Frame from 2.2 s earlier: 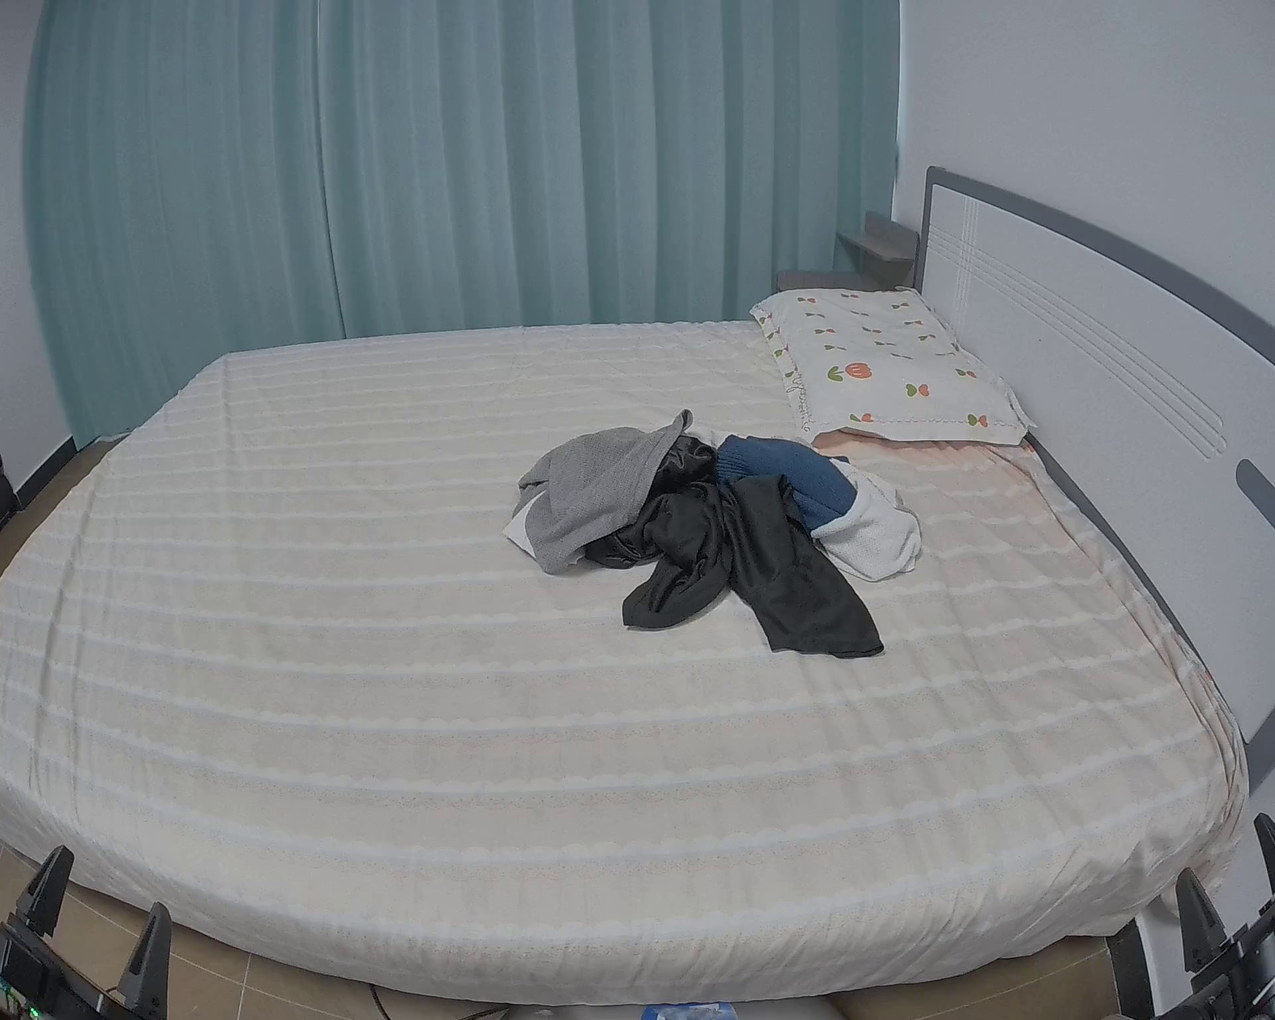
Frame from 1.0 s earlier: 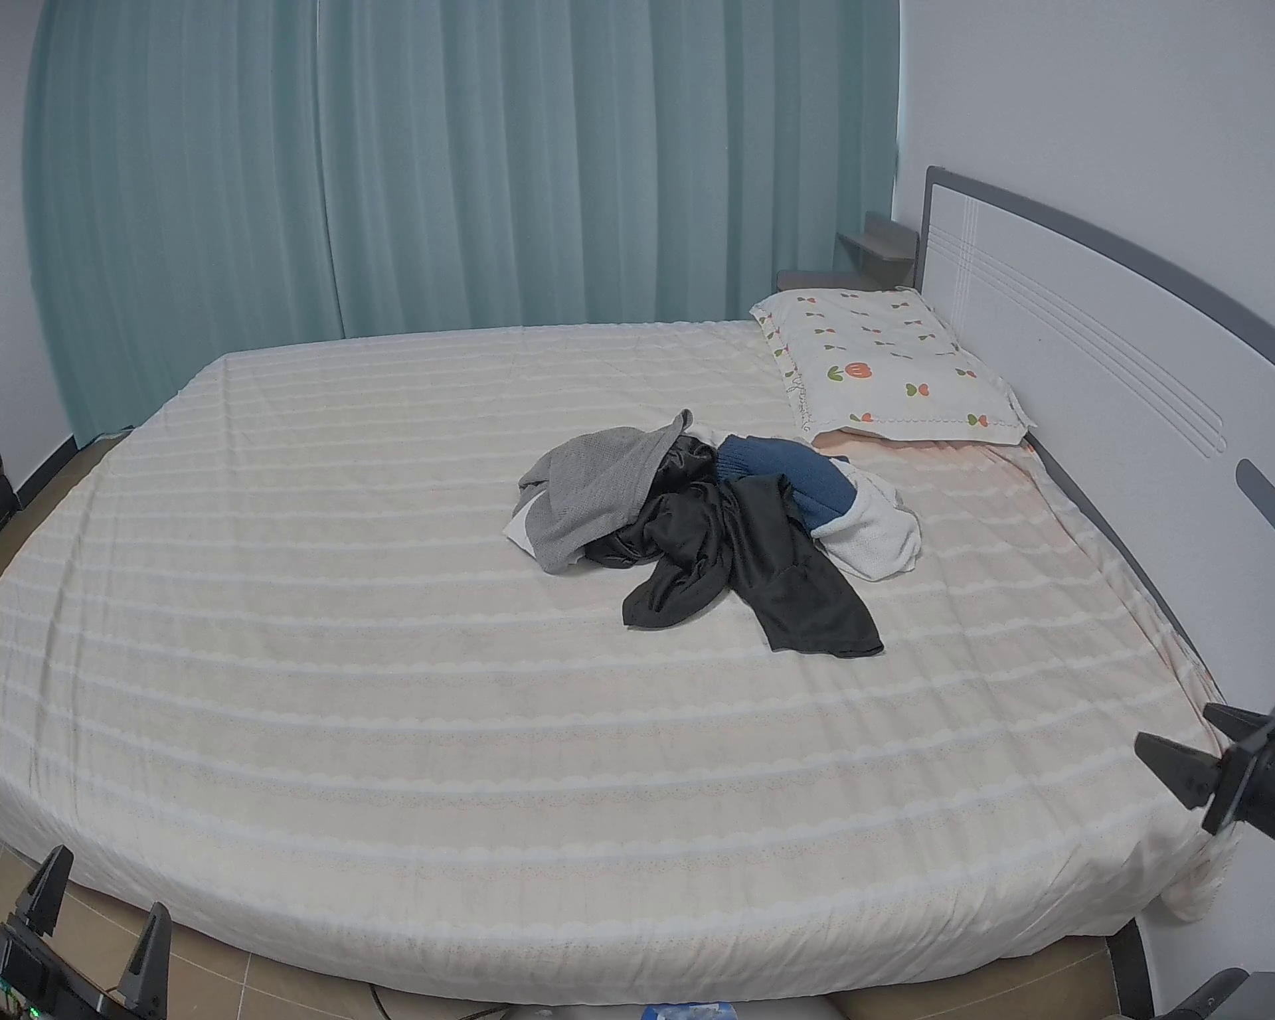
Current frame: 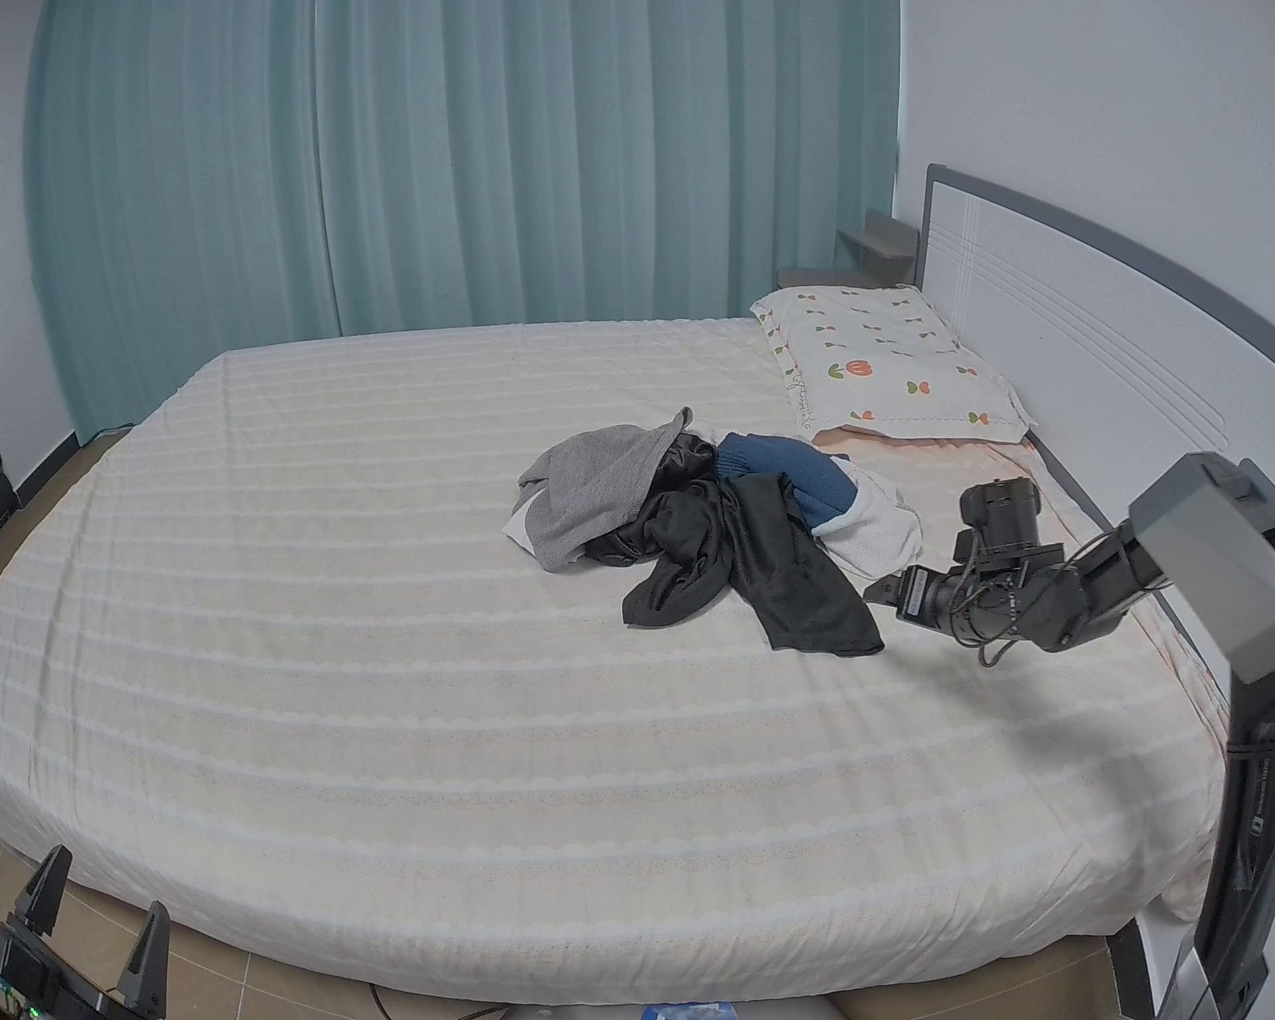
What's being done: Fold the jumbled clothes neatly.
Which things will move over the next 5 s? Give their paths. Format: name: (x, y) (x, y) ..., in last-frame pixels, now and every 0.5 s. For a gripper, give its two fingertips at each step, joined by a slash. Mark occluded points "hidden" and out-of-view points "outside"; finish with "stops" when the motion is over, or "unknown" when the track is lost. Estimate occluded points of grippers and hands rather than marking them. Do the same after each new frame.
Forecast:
black T-shirt: (749, 562) (749, 562) (749, 562) (756, 566) (765, 571) (773, 577) (813, 560) (859, 531) (883, 506) (877, 499) (870, 505)
robot's left gripper: (69, 851)/(160, 906) (69, 851)/(160, 905) (69, 851)/(160, 906) (69, 851)/(160, 906) (19, 799)/(94, 855) (103, 698)/(182, 741) (321, 682)/(420, 716) (545, 706)/(651, 744) (604, 715)/(700, 746) (643, 703)/(732, 720) (673, 691)/(732, 698)
robot's right gripper: (862, 588)/(933, 613) (817, 611)/(886, 634) (834, 624)/(838, 626) (842, 623)/(846, 625) (889, 605)/(893, 608) (926, 513)/(929, 517) (974, 378)/(976, 384) (1023, 227)/(1024, 234) (1014, 176)/(1015, 184) (983, 143)/(985, 151) (964, 142)/(965, 150)

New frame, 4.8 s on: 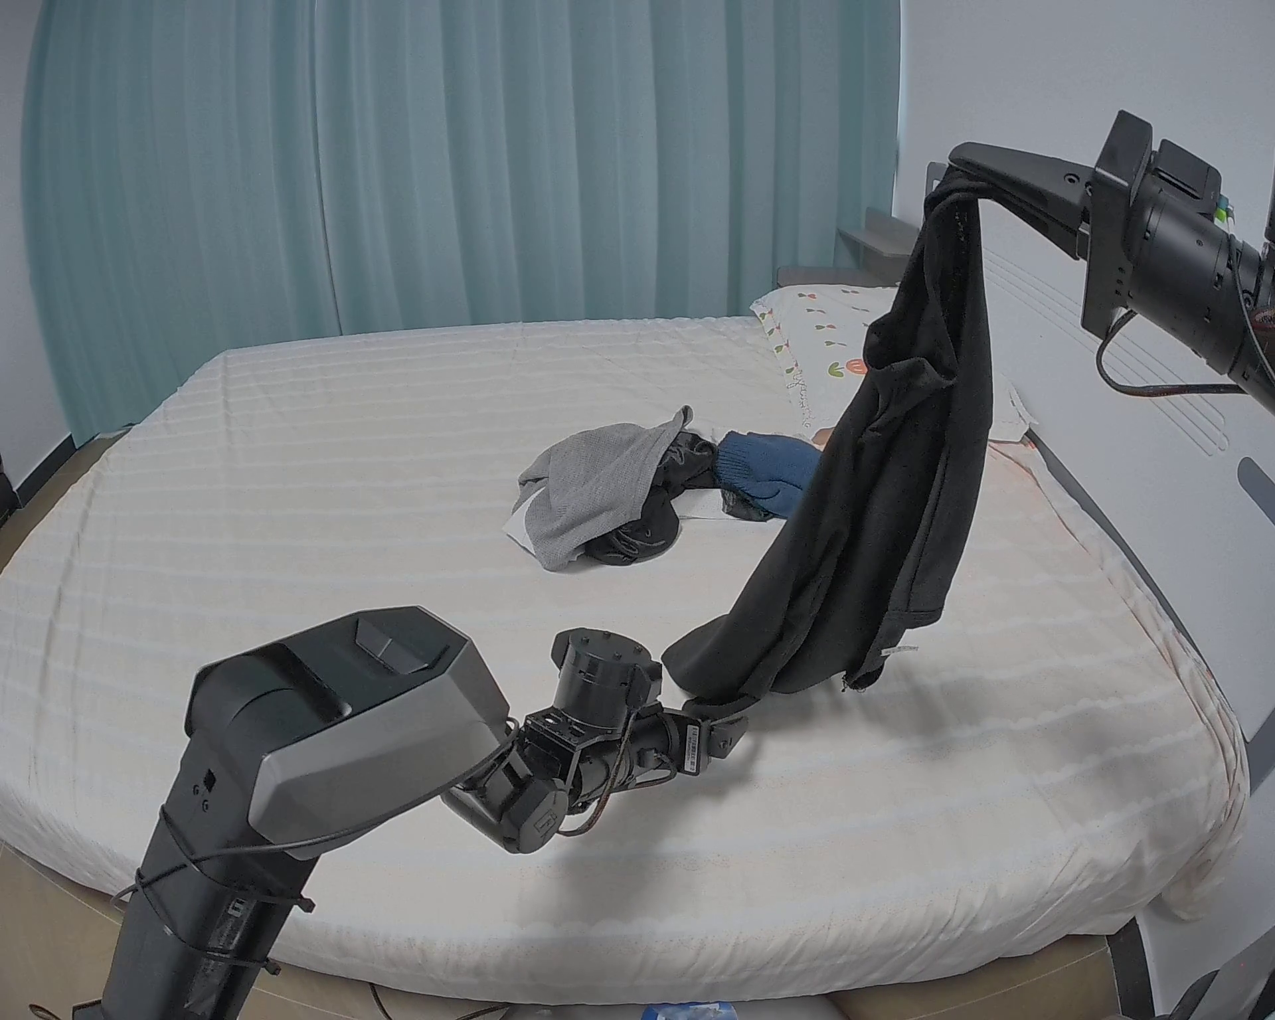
black T-shirt: (871, 498) (869, 515) (830, 537) (785, 569) (744, 612) (704, 654) (685, 670) (680, 667) (675, 664) (676, 667) (679, 675)
robot's left gripper: (654, 701)/(740, 716) (692, 708)/(697, 709) (633, 644)/(639, 643) (475, 416)/(480, 412) (468, 540)/(473, 536) (496, 644)/(500, 640) (489, 635)/(493, 631) (473, 607)/(477, 603) (452, 587)/(456, 583) stops
robot's right gripper: (964, 140)/(966, 148) (975, 167)/(977, 175) (968, 241)/(970, 248) (983, 129)/(985, 134) (941, 381)/(944, 386) (904, 511)/(907, 515) (900, 524)/(902, 529) (905, 516)/(908, 521) (912, 498)/(915, 503) (922, 495)/(925, 499) (923, 491)/(925, 496)

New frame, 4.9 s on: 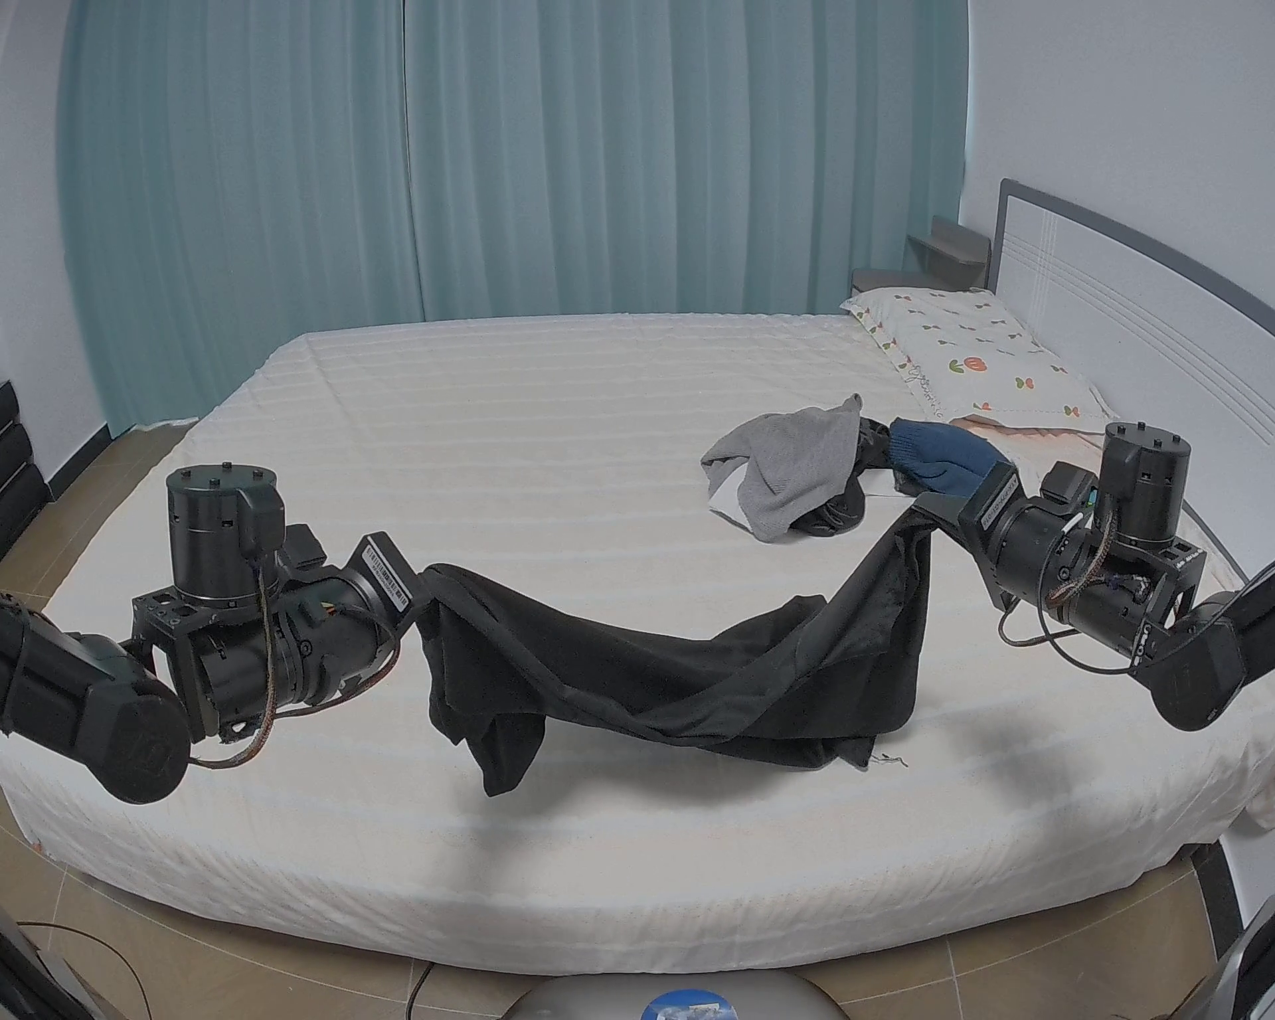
black T-shirt: (679, 673) (677, 683) (677, 707) (689, 712) (738, 659) (780, 585) (753, 602) (719, 648) (698, 692) (683, 706) (664, 698)
robot's left gripper: (445, 589)/(449, 585) (438, 601)/(443, 596) (428, 638)/(432, 633) (429, 684)/(433, 680) (389, 644)/(393, 640) (389, 565)/(394, 559) (444, 554)/(448, 549) (468, 568)/(472, 563) (493, 579)/(495, 575) (477, 644)/(513, 574) (435, 572)/(469, 498)
robot's right gripper: (924, 492)/(926, 497) (918, 487)/(920, 492) (923, 494)/(925, 499) (977, 507)/(978, 512) (1095, 324)/(1095, 331) (1098, 111)/(1099, 119) (960, 198)/(962, 204) (878, 300)/(881, 304) (837, 408)/(840, 411) (812, 464)/(854, 506) (881, 519)/(926, 574)

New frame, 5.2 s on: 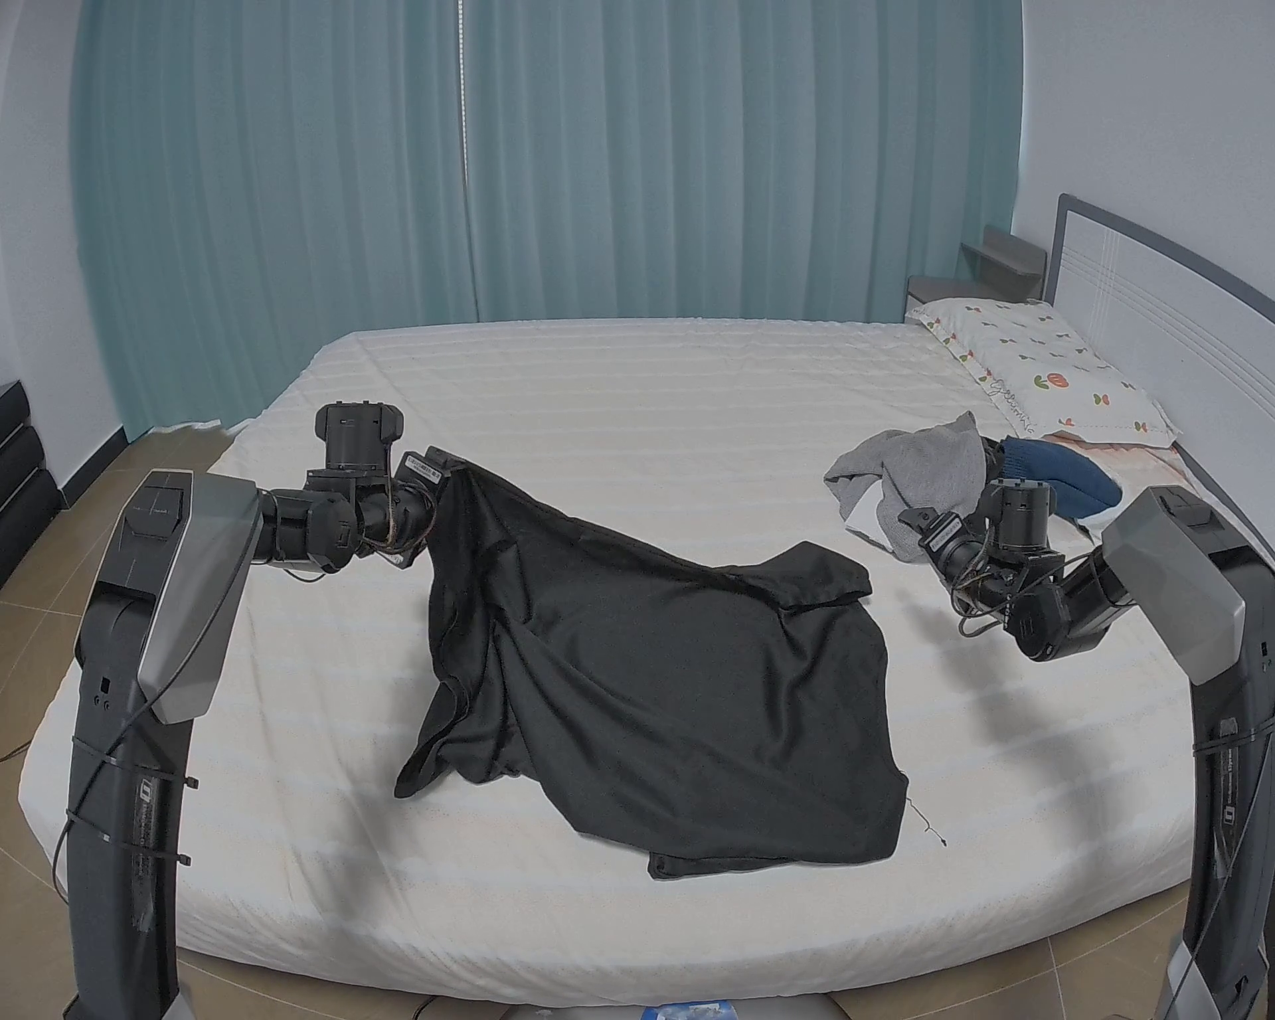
robot's left gripper: (422, 538)/(457, 466) (400, 562)/(435, 495) (405, 631)/(445, 561) (397, 713)/(437, 639) (395, 751)/(436, 676) (402, 761)/(449, 690) (400, 762)/(461, 709) (391, 770)/(455, 730) (417, 755)/(420, 753) (383, 733)/(387, 730) (358, 708)/(361, 705)
robot's right gripper: (909, 515)/(947, 576) (908, 565)/(947, 626) (897, 614)/(940, 674) (891, 661)/(938, 718) (893, 686)/(942, 742) (889, 687)/(940, 743) (885, 689)/(936, 745) (885, 689)/(936, 745) (874, 705)/(926, 759) (864, 745)/(890, 768) (871, 669)/(874, 672)

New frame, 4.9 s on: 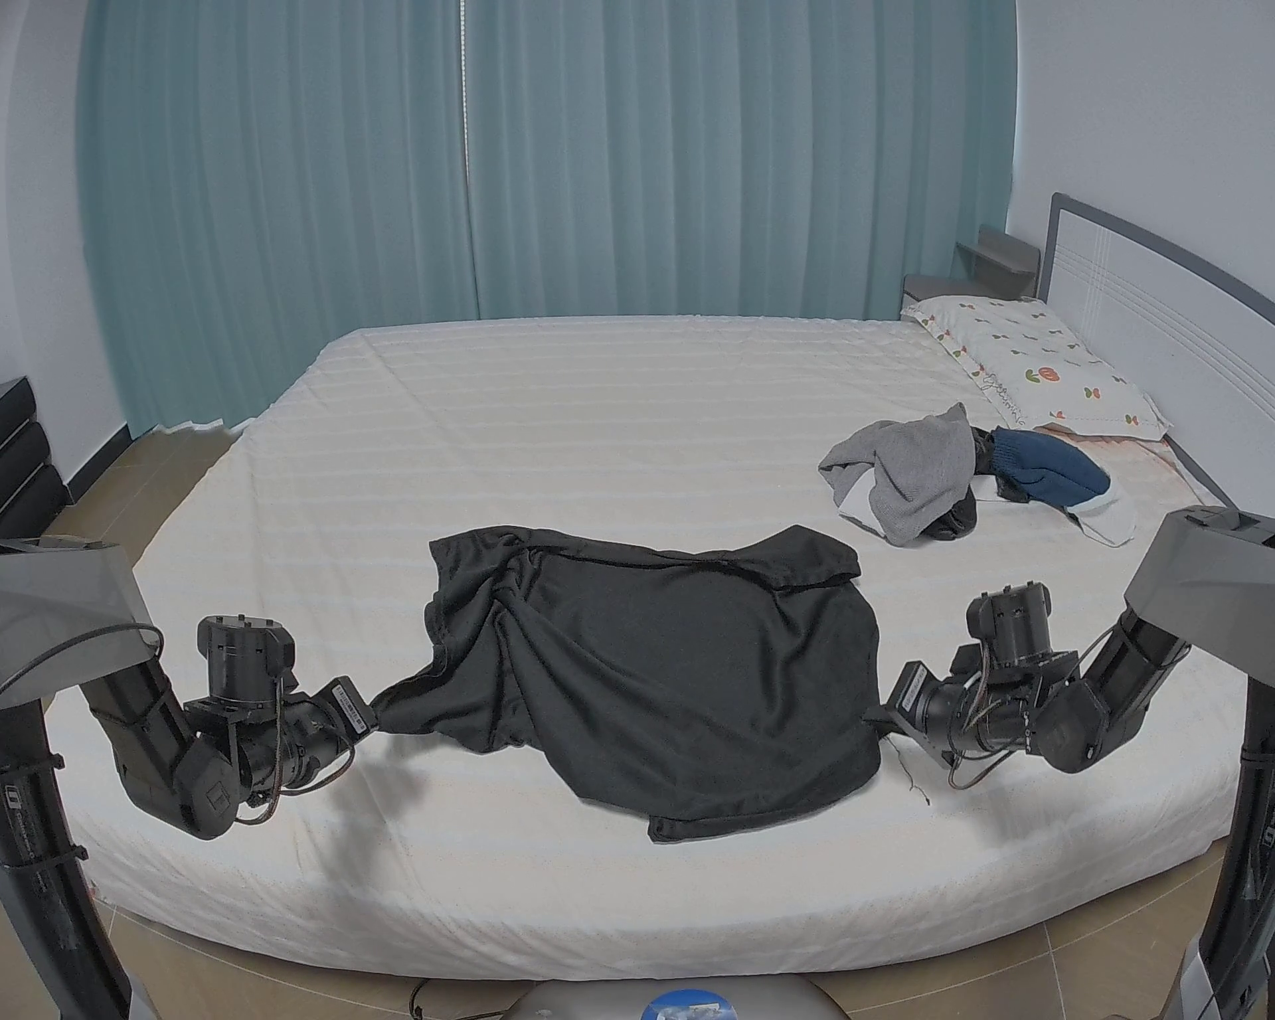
black T-shirt: (651, 671) (637, 651) (636, 649) (637, 649) (637, 649) (637, 650) (637, 651) (637, 651) (641, 655) (652, 670) (667, 693)
robot's left gripper: (363, 713)/(367, 711) (337, 690)/(341, 687) (332, 689)/(335, 686) (331, 689)/(335, 686) (331, 690)/(334, 687) (331, 695)/(334, 692) (326, 697)/(329, 694) (326, 697)/(330, 694) (321, 712)/(325, 710) (306, 797)/(310, 796) (279, 820)/(284, 820)
robot's right gripper: (870, 697)/(873, 700) (863, 564)/(866, 567) (821, 560)/(848, 588) (832, 627)/(891, 669) (809, 696)/(819, 702) (833, 703)/(837, 705) (825, 684)/(896, 718) (775, 685)/(839, 717) (838, 717)/(842, 719) (919, 717)/(923, 719) (958, 782)/(962, 783)

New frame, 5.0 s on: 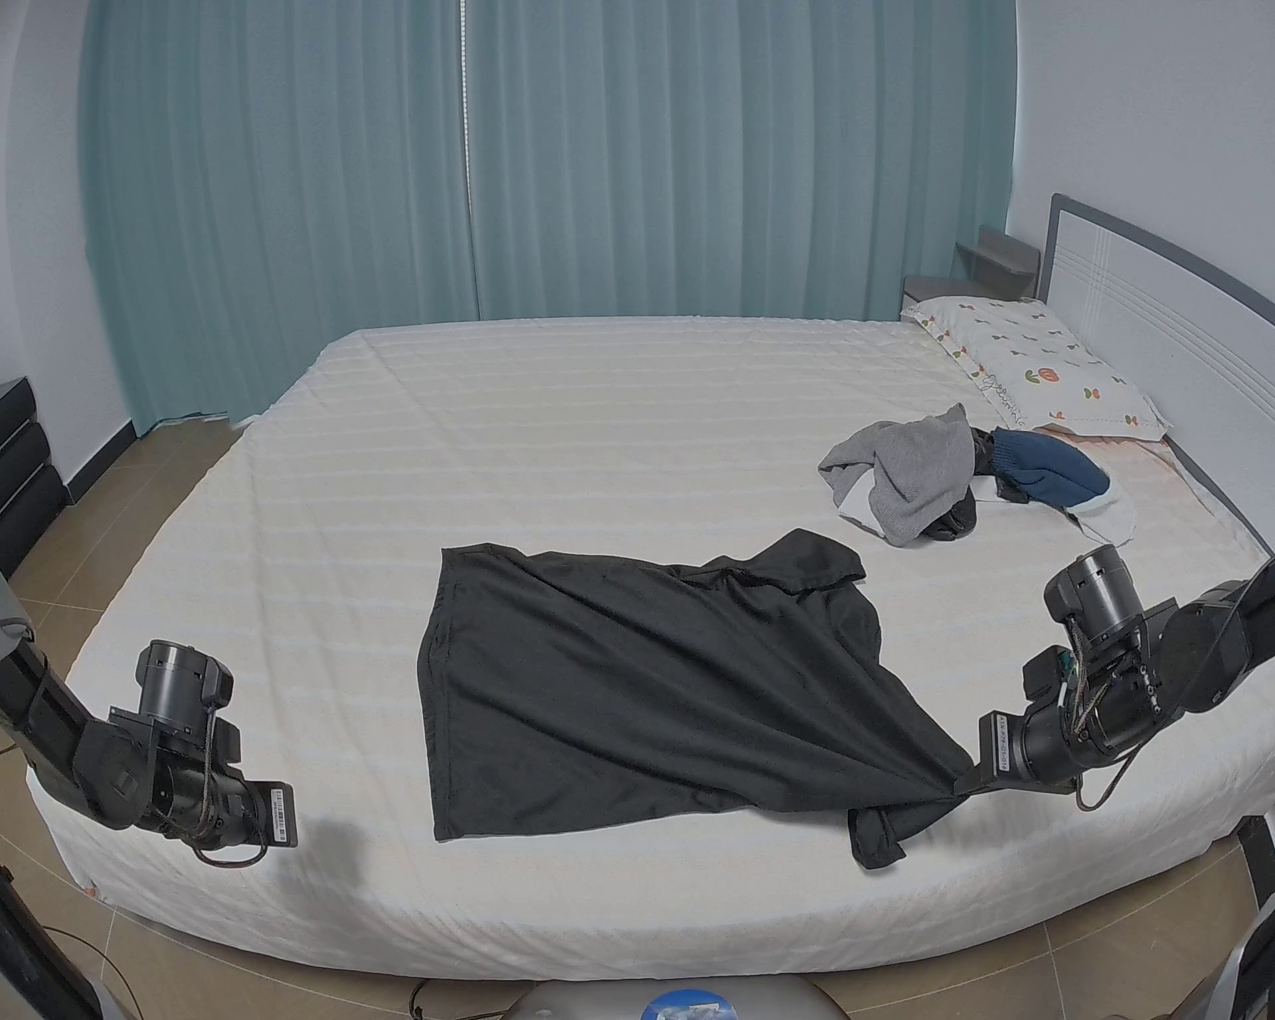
black T-shirt: (667, 693) (667, 695) (667, 695) (667, 695) (665, 697) (662, 700) (659, 703) (659, 703) (659, 719) (665, 753) (655, 763)
robot's left gripper: (279, 820)/(284, 820) (342, 821)/(373, 815) (411, 814)/(487, 778) (444, 829)/(502, 810) (433, 820)/(440, 818) (408, 822)/(419, 819) (399, 822)/(480, 795) (418, 825)/(423, 824) (350, 860)/(355, 860) (316, 869)/(321, 869) (321, 872)/(326, 872)
robot's right gripper: (958, 782)/(962, 783) (950, 791)/(955, 791) (948, 792)/(952, 793) (946, 793)/(951, 794) (942, 793)/(946, 794) (942, 795)/(946, 795) (941, 794)/(946, 795) (943, 796)/(948, 796) (955, 805)/(959, 806) (986, 836)/(990, 835) (918, 811)/(1001, 812)

